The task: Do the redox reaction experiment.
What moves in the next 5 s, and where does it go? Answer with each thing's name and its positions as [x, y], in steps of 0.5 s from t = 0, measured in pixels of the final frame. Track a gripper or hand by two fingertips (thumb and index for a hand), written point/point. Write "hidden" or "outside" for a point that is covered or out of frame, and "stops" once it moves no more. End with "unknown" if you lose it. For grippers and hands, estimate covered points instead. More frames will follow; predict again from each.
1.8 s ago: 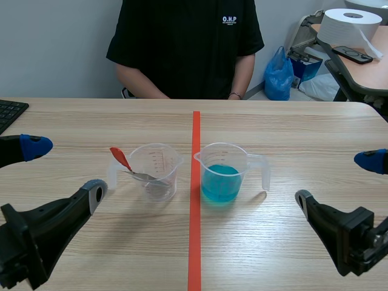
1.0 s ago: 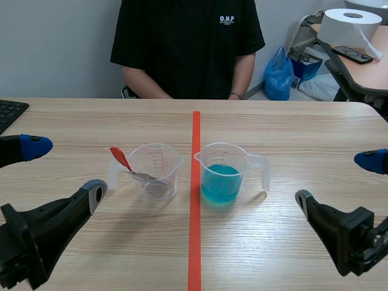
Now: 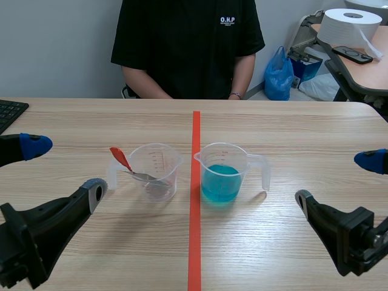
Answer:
metal plate with red clip: [141, 174] [141, 174] [141, 174] [141, 174] [141, 174] [141, 174] [142, 174] [142, 173] [146, 166] [156, 153] [161, 127]
robot's left gripper: [45, 145]/[94, 178] [45, 145]/[94, 178] [45, 145]/[94, 178] [28, 169]/[78, 214] outside outside outside outside outside outside outside
robot's right gripper: [302, 196]/[356, 162] [303, 201]/[356, 167] [302, 197]/[356, 163] [276, 186]/[324, 145] [223, 165]/[266, 115] [165, 188]/[201, 134] [113, 191]/[151, 135] [115, 165]/[145, 125] [125, 152]/[137, 136] [143, 132]/[144, 131] [152, 99]/[153, 98]

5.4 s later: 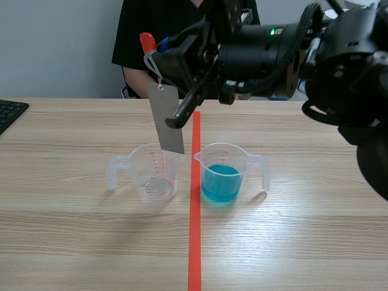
metal plate with red clip: [164, 104] [198, 81] [233, 78] stops
person's hand: outside outside outside outside [233, 25]/[237, 34] [228, 52]/[234, 60] [210, 51]/[218, 54] [215, 90]/[221, 99] outside outside outside
robot's left gripper: outside outside outside outside outside outside outside [4, 138]/[4, 138] [134, 131]/[134, 131] [170, 122]/[170, 122] [197, 129]/[197, 129]
robot's right gripper: [152, 57]/[153, 56] [206, 21]/[207, 20] [234, 24]/[235, 23] stops

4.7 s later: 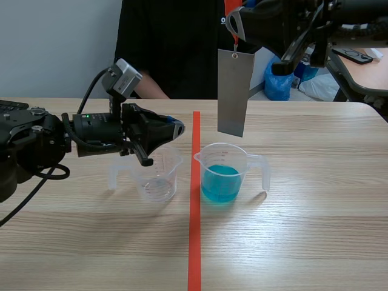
metal plate with red clip: [234, 77] [234, 77] [234, 77] [234, 77] [234, 77] [234, 77] [233, 76] [235, 78] [239, 92] [224, 125] [220, 138]
person's hand: outside outside outside outside outside outside [203, 85]/[207, 85] [210, 30]/[216, 1] outside outside outside
robot's left gripper: [180, 125]/[180, 125] [203, 122]/[203, 122] [207, 113]/[207, 113] [206, 116]/[206, 116] [86, 110]/[86, 110] outside outside outside outside stops
robot's right gripper: [233, 22]/[235, 21] [233, 22]/[235, 21] [233, 22]/[235, 21] [233, 22]/[235, 21] [233, 22]/[235, 21] [233, 22]/[235, 21] [233, 21]/[234, 20] [233, 22]/[234, 20] [240, 44]/[241, 43] [224, 87]/[225, 87] [218, 114]/[219, 114]

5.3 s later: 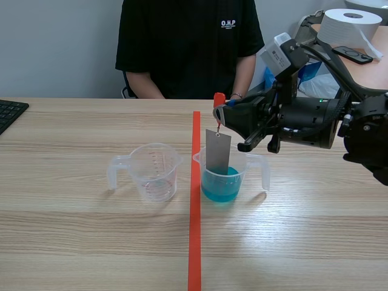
metal plate with red clip: [218, 147] [218, 147] [218, 148] [227, 142] [235, 117] [237, 89] [236, 80] stops
robot's left gripper: outside outside outside outside outside outside outside outside outside [106, 121]/[106, 121] [168, 108]/[168, 108]
robot's right gripper: [218, 115]/[219, 114] [218, 115]/[219, 114] [218, 115]/[219, 114] [228, 116]/[228, 115] [236, 75]/[237, 74] [240, 30]/[241, 29] [239, 19]/[240, 19] stops

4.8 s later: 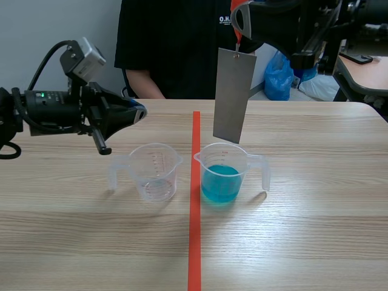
metal plate with red clip: [234, 79] [234, 79] [234, 79] [234, 79] [234, 79] [234, 79] [235, 82] [237, 90] [239, 98] [235, 115] [221, 145]
robot's left gripper: [145, 108]/[145, 108] [191, 113]/[191, 113] [196, 114]/[196, 114] [196, 115]/[196, 115] [196, 115]/[196, 115] [179, 115]/[179, 115] [40, 157]/[40, 157] outside outside outside outside
robot's right gripper: [239, 18]/[240, 17] [239, 18]/[240, 17] [239, 18]/[240, 17] [239, 18]/[240, 17] [239, 18]/[240, 17] [239, 18]/[240, 17] [239, 18]/[240, 17] [239, 23]/[240, 22] [243, 43]/[243, 42] [236, 69]/[237, 69] [220, 113]/[221, 112]

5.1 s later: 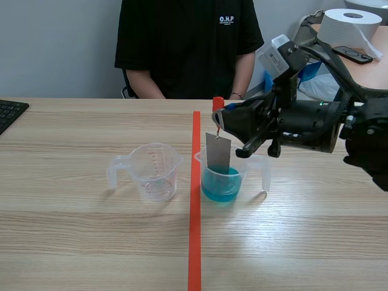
metal plate with red clip: [218, 150] [215, 150] [215, 150] [219, 149] [228, 144] [235, 113] [233, 86] [230, 71] stops
robot's left gripper: outside outside outside outside outside outside outside outside outside outside [82, 144]/[82, 144]
robot's right gripper: [216, 118]/[217, 117] [213, 119]/[214, 118] [213, 119]/[214, 119] [213, 119]/[214, 119] [231, 111]/[232, 110] [235, 70]/[236, 69] [233, 29]/[234, 28] [234, 8]/[235, 7] stops

